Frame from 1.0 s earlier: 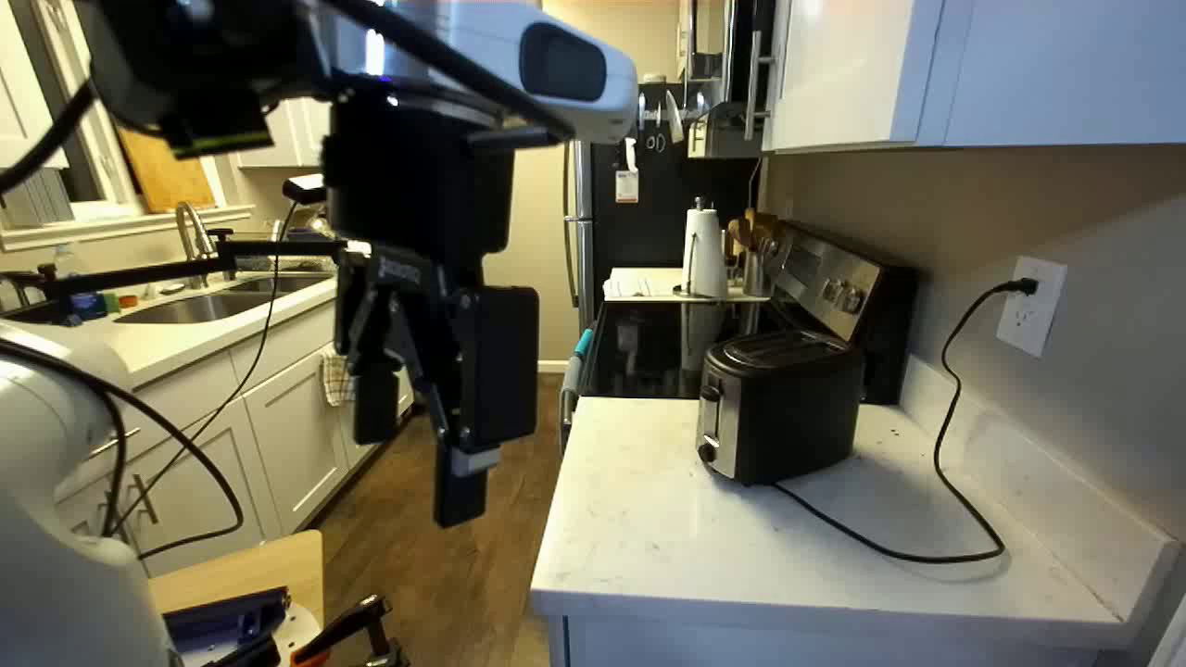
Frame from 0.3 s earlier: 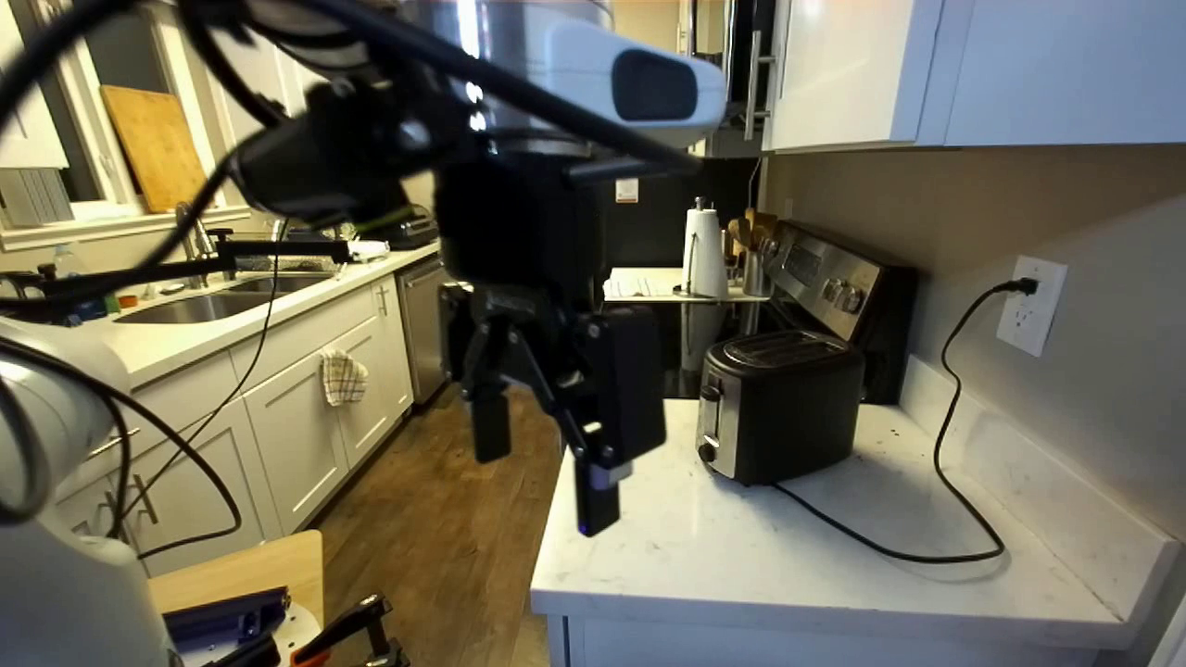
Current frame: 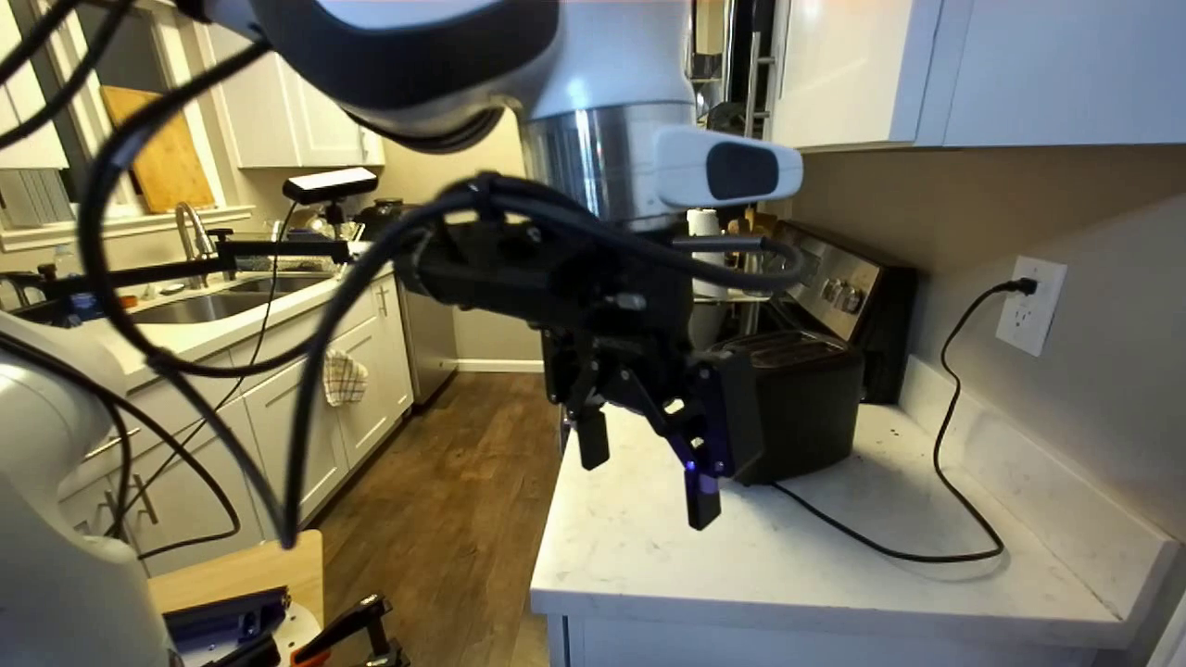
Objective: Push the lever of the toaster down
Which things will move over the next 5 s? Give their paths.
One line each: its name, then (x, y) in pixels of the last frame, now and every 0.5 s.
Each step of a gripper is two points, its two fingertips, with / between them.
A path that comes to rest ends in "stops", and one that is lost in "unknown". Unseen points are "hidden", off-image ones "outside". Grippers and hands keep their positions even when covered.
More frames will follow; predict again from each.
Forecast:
gripper: (701, 519)/(603, 467) (708, 440)/(632, 411) (722, 415)/(654, 394) (721, 392)/(660, 374) (690, 391)/(635, 374) (692, 392)/(637, 375) (688, 390)/(638, 374) (703, 397)/(678, 390) (707, 383)/(706, 383) (712, 386)/(711, 386) (713, 398)/(713, 398)

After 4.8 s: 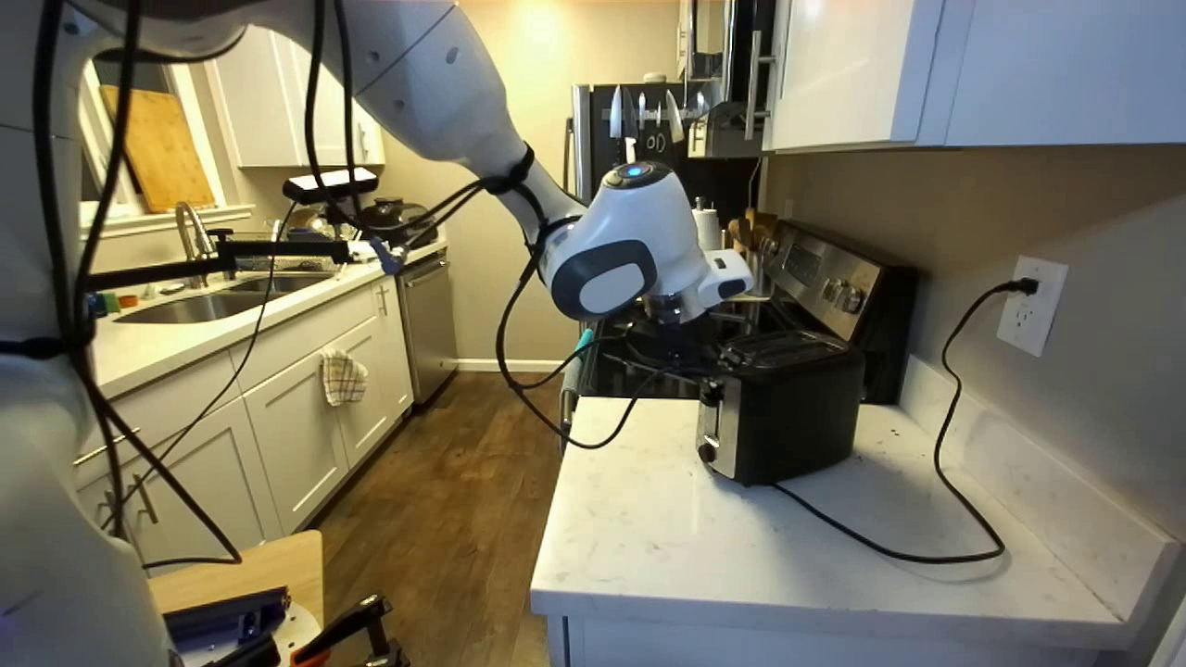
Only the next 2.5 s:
black toaster lever: (710, 396) (708, 411) (708, 432) (708, 433) (704, 429) (700, 424)
gripper: (712, 392)/(711, 392) (713, 406)/(712, 406) (712, 427)/(712, 426) (714, 425)/(713, 425) (704, 408)/(703, 408) (653, 376)/(653, 376)

